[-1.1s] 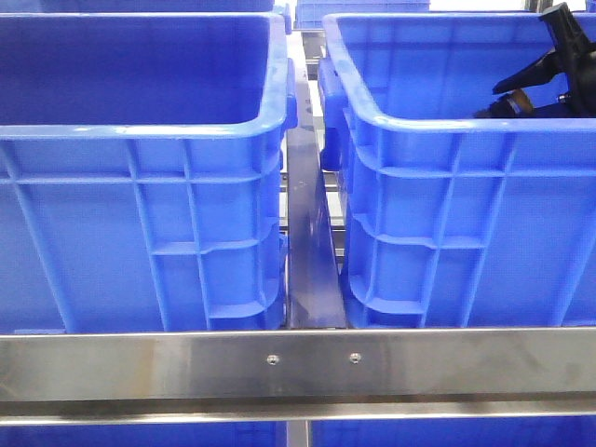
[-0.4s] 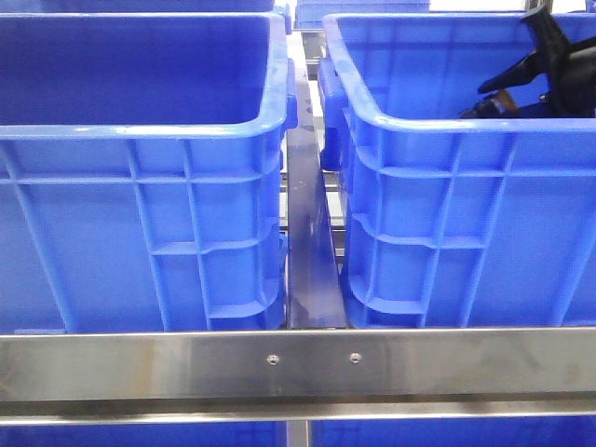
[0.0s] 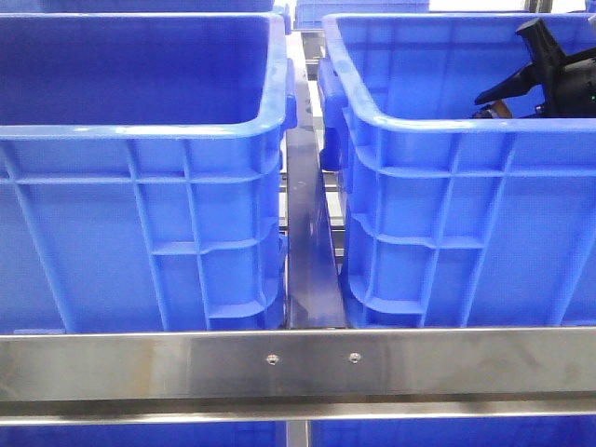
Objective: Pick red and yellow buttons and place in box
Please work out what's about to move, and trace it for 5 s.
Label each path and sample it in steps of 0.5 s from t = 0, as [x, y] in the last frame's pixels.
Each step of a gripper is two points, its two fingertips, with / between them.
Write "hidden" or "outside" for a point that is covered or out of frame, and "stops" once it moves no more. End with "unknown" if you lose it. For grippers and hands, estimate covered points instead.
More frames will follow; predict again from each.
yellow button with black body: [486, 118] [493, 130] hidden hidden hidden hidden hidden hidden hidden hidden hidden
black gripper: [475, 102]/[494, 127] [476, 99]/[502, 143] [493, 98]/[518, 145] outside outside outside outside outside outside outside outside

